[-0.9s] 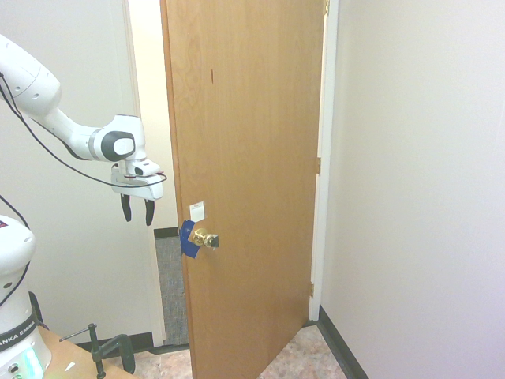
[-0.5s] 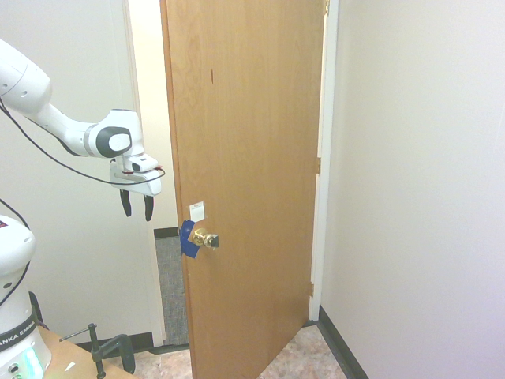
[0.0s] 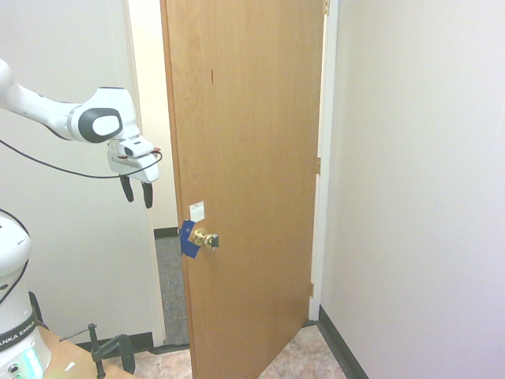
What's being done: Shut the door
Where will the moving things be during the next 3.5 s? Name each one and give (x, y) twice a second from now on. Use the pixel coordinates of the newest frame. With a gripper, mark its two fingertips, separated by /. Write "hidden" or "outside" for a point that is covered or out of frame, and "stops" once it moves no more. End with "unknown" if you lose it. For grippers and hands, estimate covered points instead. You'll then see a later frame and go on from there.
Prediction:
wooden door with brass knob: (246, 178) (246, 178) (246, 178) (246, 178) (238, 177) (229, 172) (228, 168) (227, 166)
white robot gripper with black fingers: (131, 201)/(148, 208) (150, 202)/(166, 212) (174, 205)/(187, 217) (195, 212)/(206, 226) (193, 210)/(205, 224) (190, 202)/(204, 212) (180, 191)/(195, 199) (174, 185)/(189, 192)

